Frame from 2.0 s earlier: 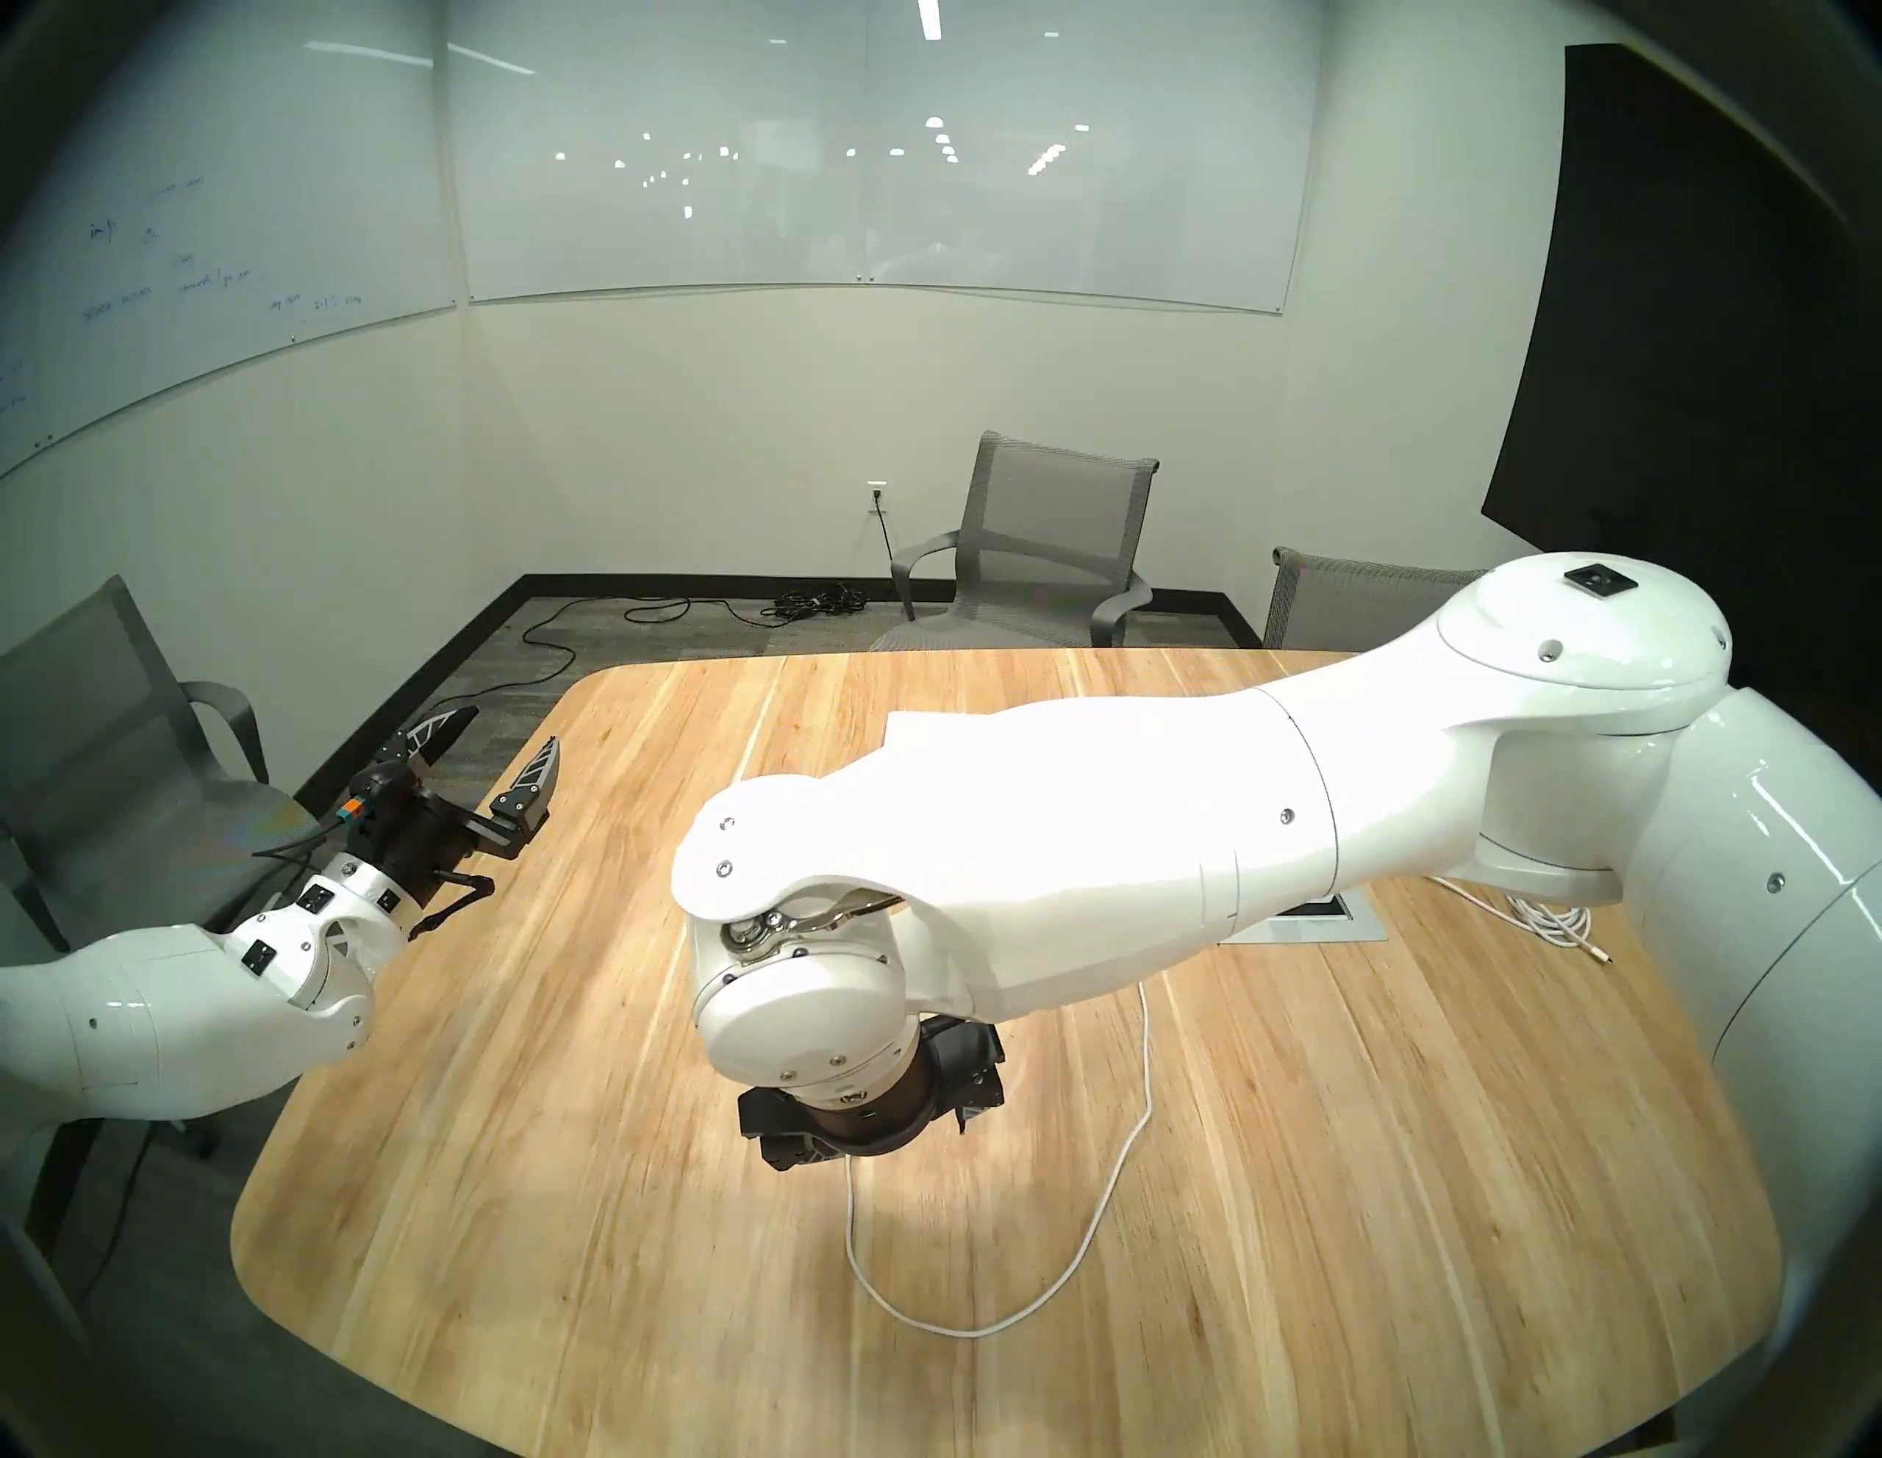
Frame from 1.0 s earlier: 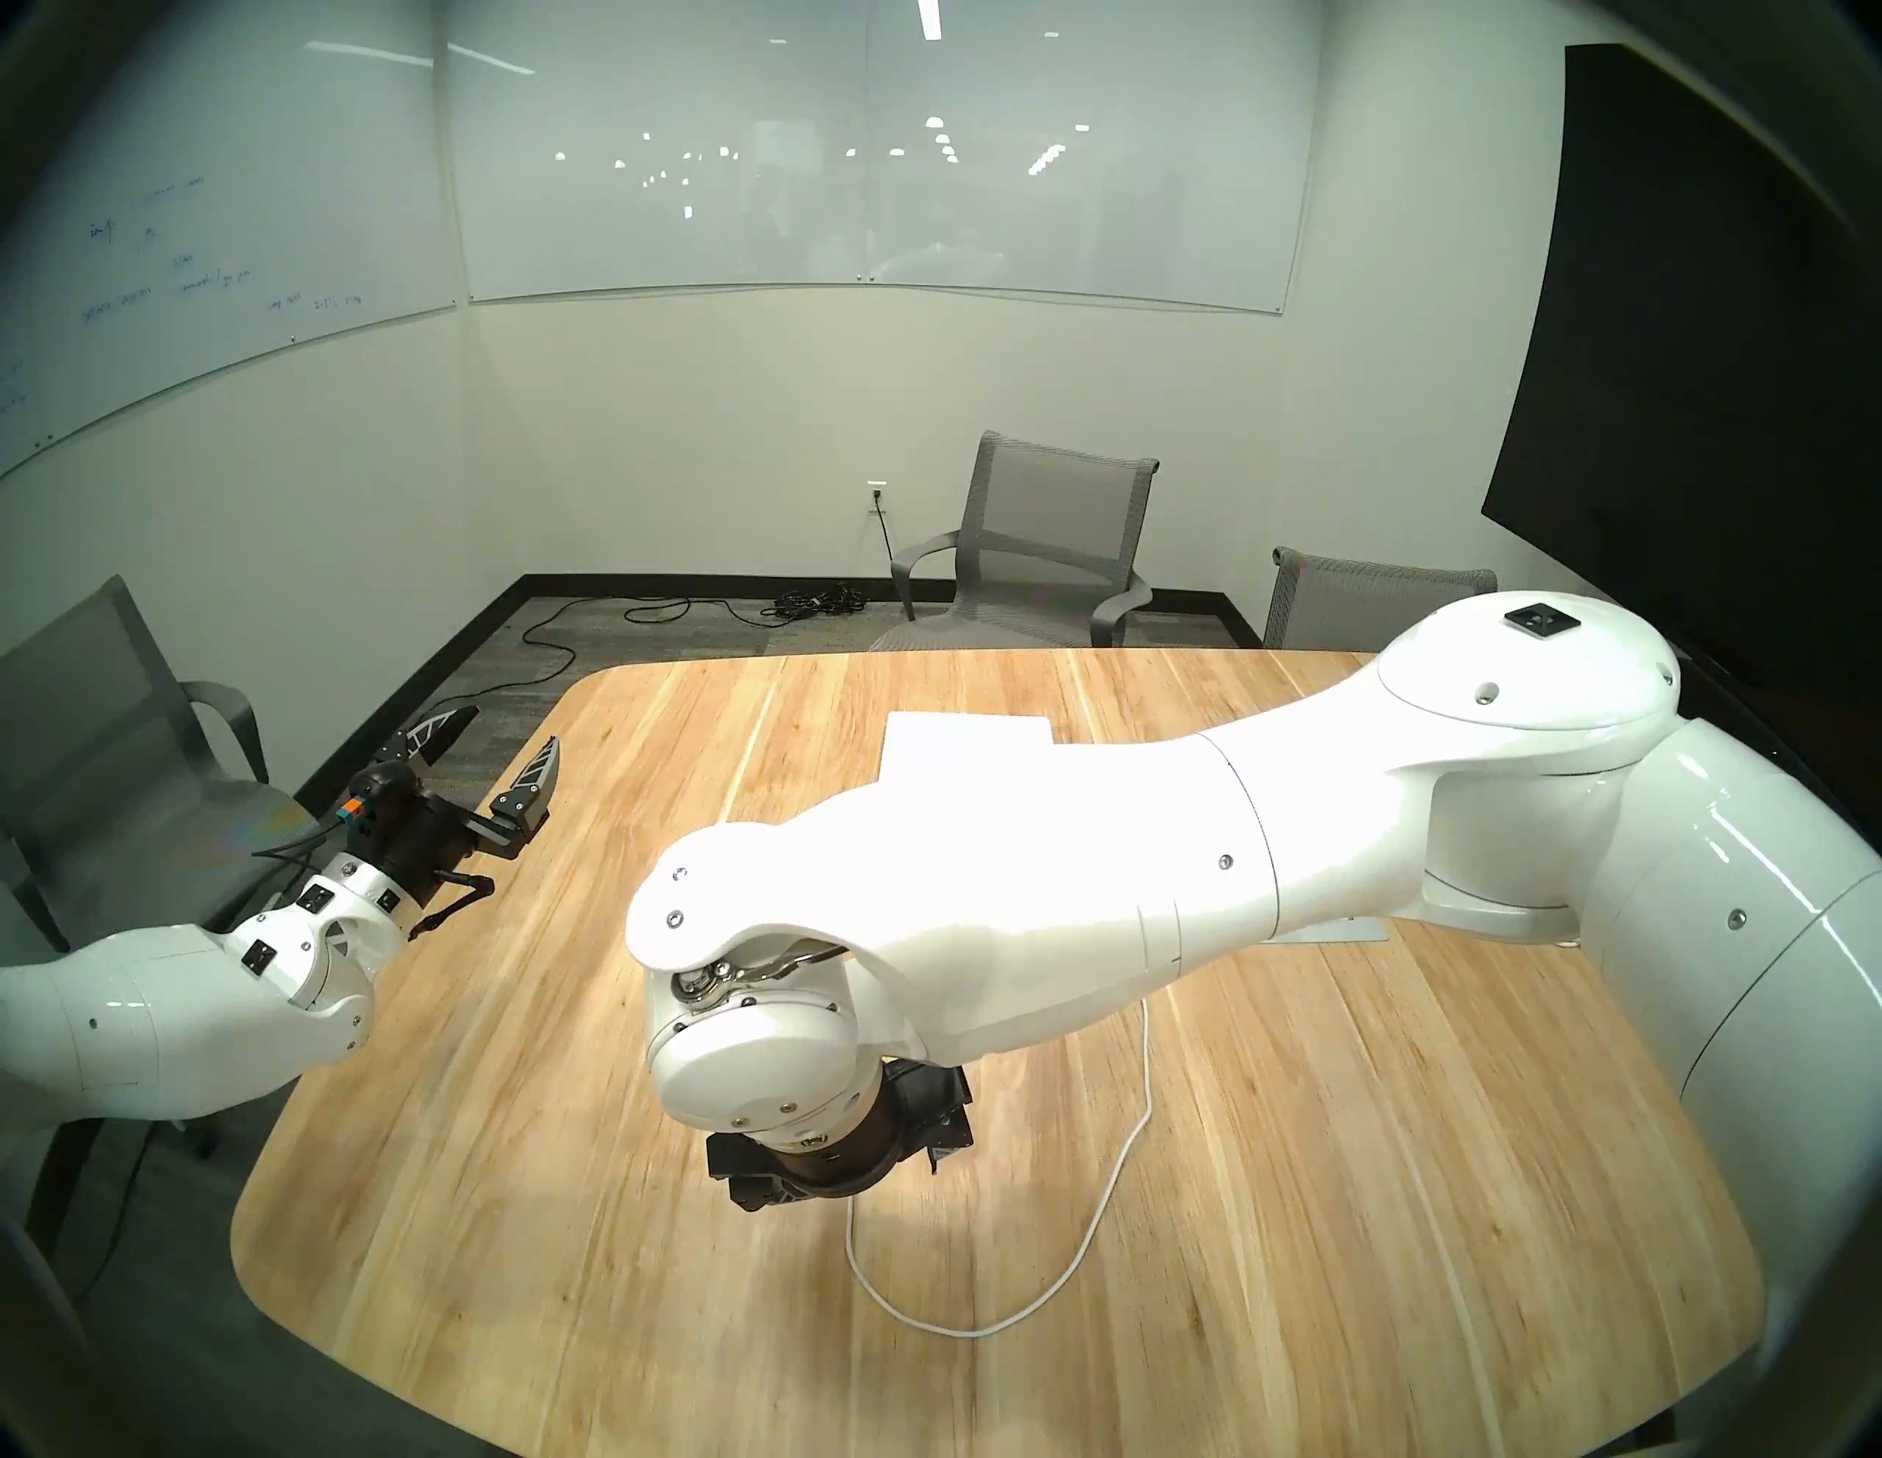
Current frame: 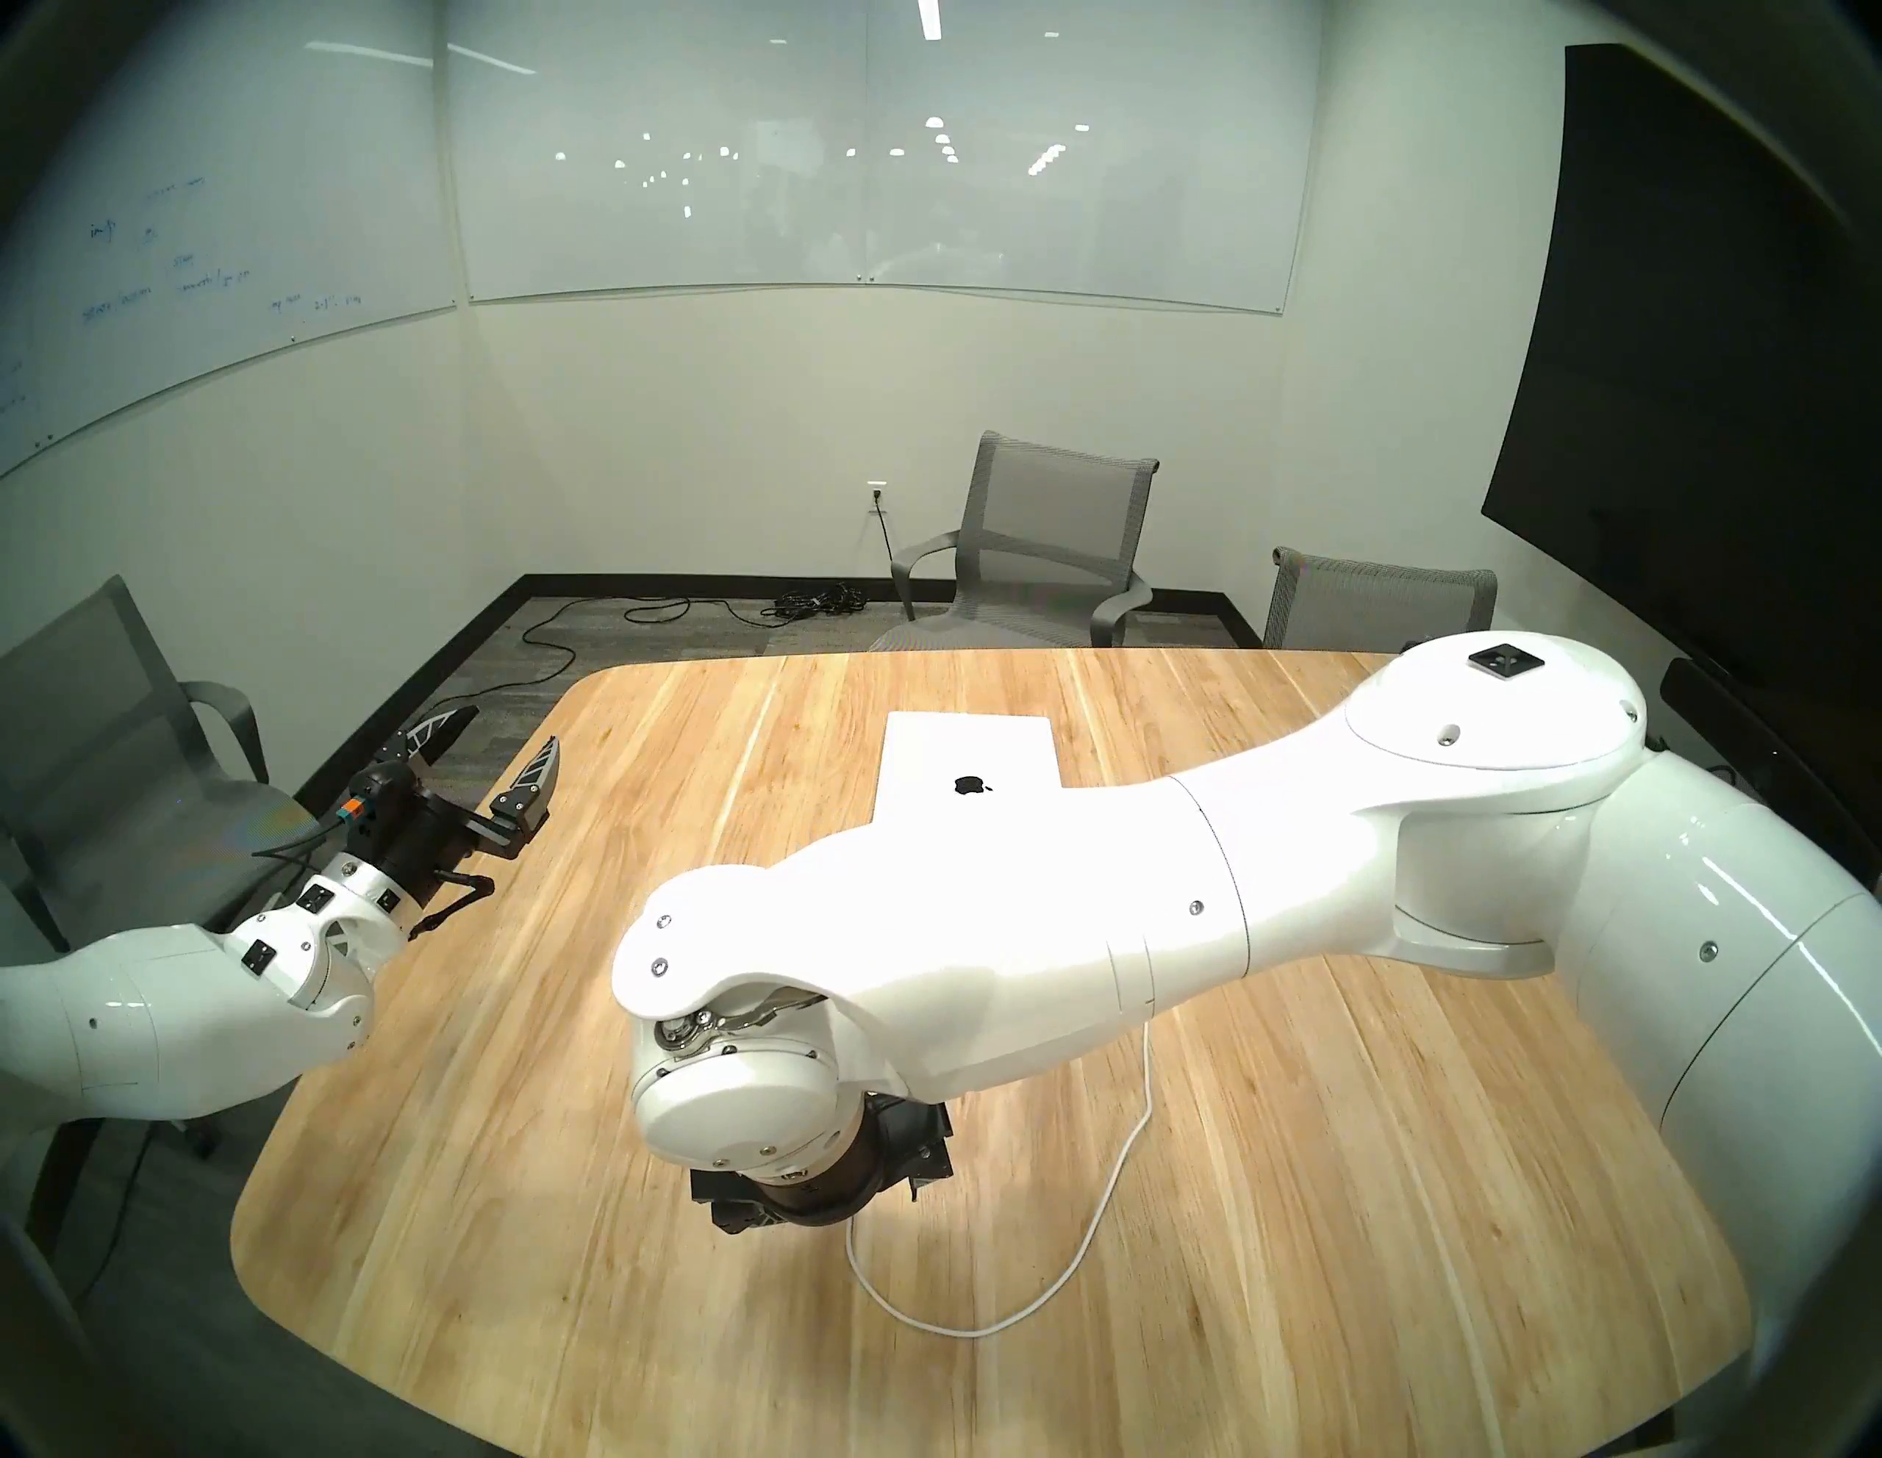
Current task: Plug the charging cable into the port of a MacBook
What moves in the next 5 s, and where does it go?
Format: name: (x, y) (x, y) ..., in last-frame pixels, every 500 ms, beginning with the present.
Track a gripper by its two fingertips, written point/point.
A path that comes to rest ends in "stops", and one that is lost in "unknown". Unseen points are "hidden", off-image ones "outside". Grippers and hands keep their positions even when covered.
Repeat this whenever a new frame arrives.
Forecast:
white charging cable: (1009, 1182) (1009, 1182) (1009, 1182) (1009, 1182) (1009, 1182) (1009, 1182) (1009, 1182) (1009, 1182) (1004, 1175) (994, 1162) (981, 1150)
robot's right gripper: (912, 1182)/(800, 1215) (904, 1178)/(795, 1209) (902, 1184)/(794, 1214) (898, 1189)/(790, 1219) (889, 1193)/(782, 1220) (888, 1194)/(782, 1220) (888, 1189)/(783, 1214) (879, 1180)/(799, 1199) (841, 1180)/(837, 1181) (828, 1167)/(824, 1168) (778, 1141)/(774, 1142)

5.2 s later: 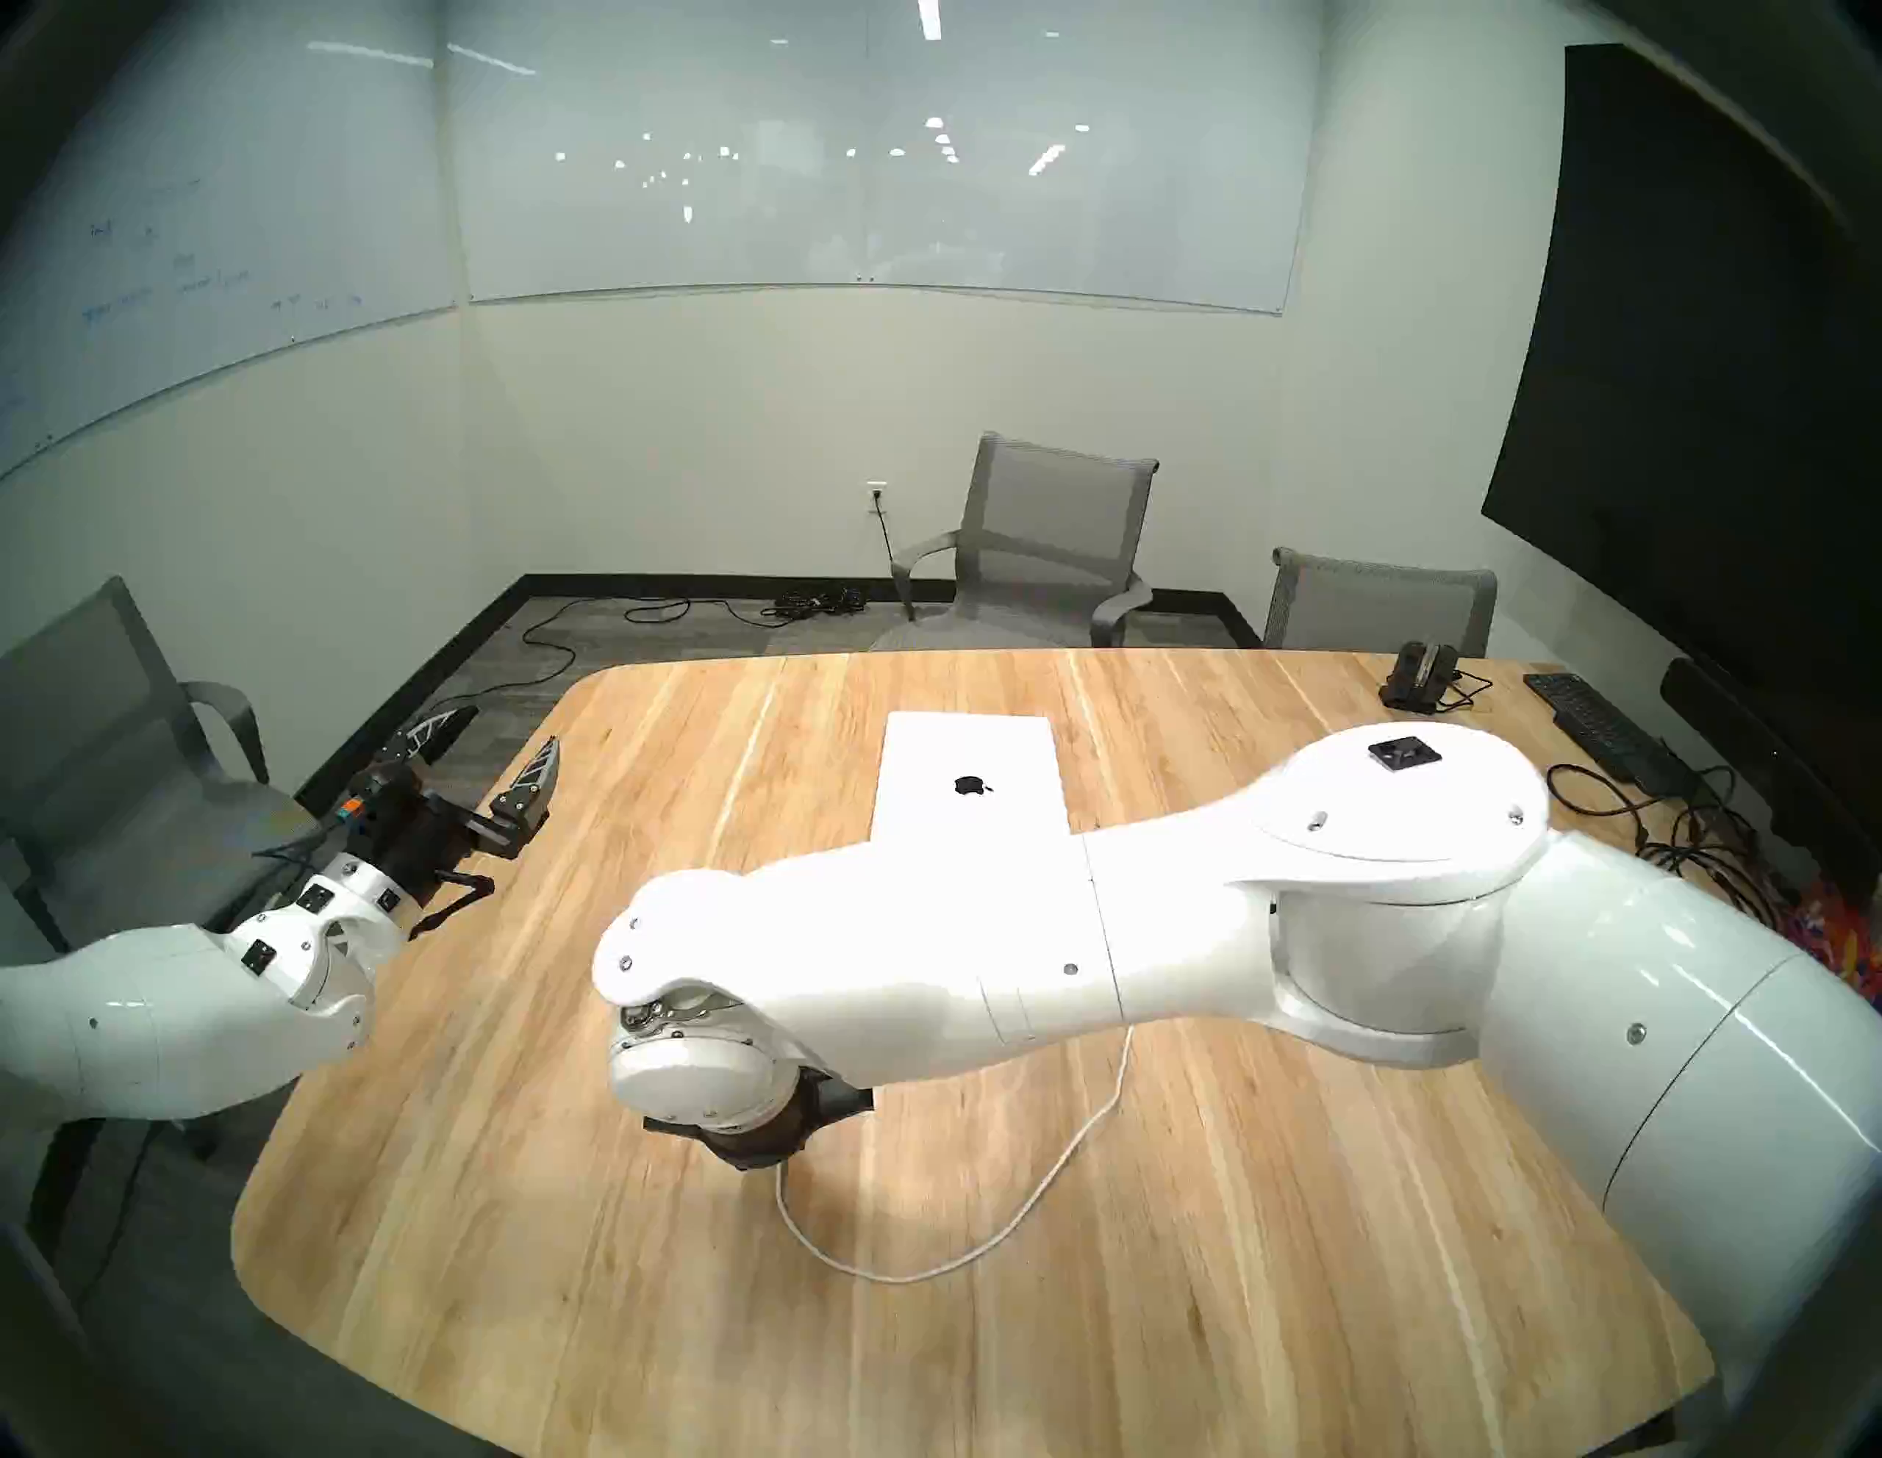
white charging cable: (976, 1146) (987, 1150) (983, 1143) (979, 1138) (979, 1135) (979, 1127) (979, 1121) (982, 1115) (986, 1104) (990, 1093) (996, 1086)
robot's right gripper: (785, 1146)/(781, 1147) (815, 1149)/(811, 1150) (798, 1132)/(794, 1133) (791, 1127)/(787, 1127) (792, 1125)/(788, 1125) (791, 1116)/(787, 1116) (792, 1105)/(788, 1105) (797, 1094)/(794, 1095) (805, 1074)/(802, 1074) (816, 1051)/(813, 1051) (829, 1041)/(826, 1041)

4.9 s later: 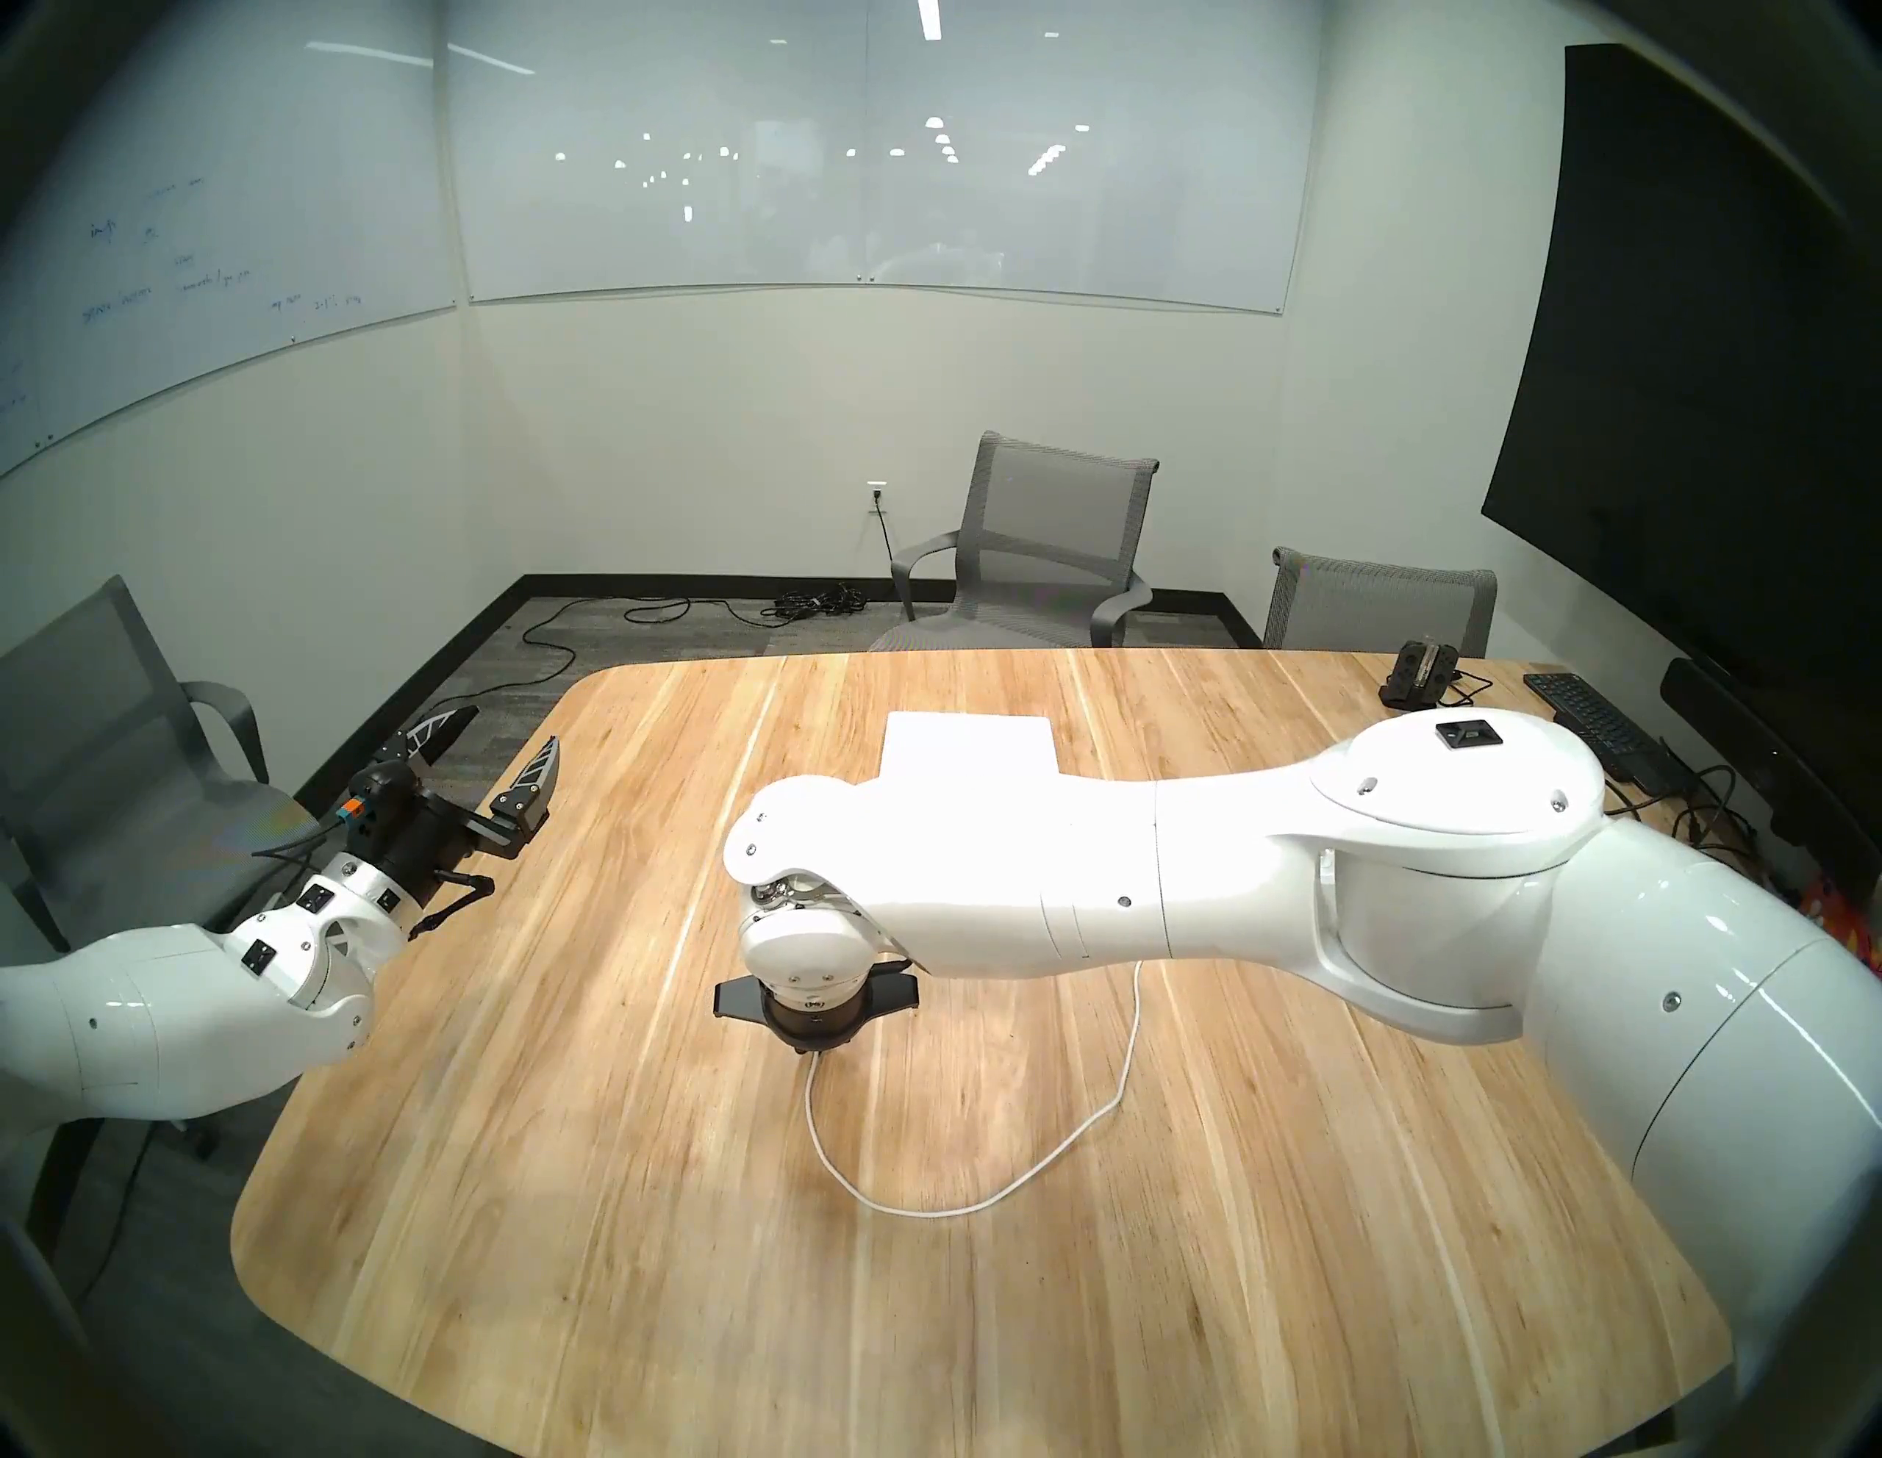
white charging cable: (994, 1088) (1002, 1082) (1006, 1078) (1009, 1073) (1012, 1065) (1014, 1057) stops
robot's right gripper: (823, 1045)/(819, 1045) (849, 1029)/(846, 1029) (855, 1023)/(852, 1023) (870, 1011)/(867, 1011) (884, 992)/(881, 993) (886, 978)/(883, 978) (884, 971)/(881, 971) stops

